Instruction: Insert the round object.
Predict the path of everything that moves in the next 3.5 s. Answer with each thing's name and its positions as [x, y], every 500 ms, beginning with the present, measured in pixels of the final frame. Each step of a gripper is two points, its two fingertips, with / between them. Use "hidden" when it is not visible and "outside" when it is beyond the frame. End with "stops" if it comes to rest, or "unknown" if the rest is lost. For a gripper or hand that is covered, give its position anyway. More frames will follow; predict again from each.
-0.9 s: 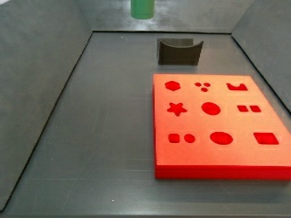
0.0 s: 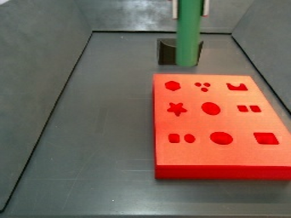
green cylinder: [189, 26] [206, 35] [212, 55] [215, 64] [225, 68] [229, 75] [221, 86] [216, 101]
gripper: [201, 14]/[175, 17] [222, 17]/[193, 22] [226, 50]/[198, 52] [227, 55]/[200, 55] [235, 66]/[210, 66] [243, 67]/[219, 67] [232, 80]/[210, 79] [227, 94]/[206, 93]

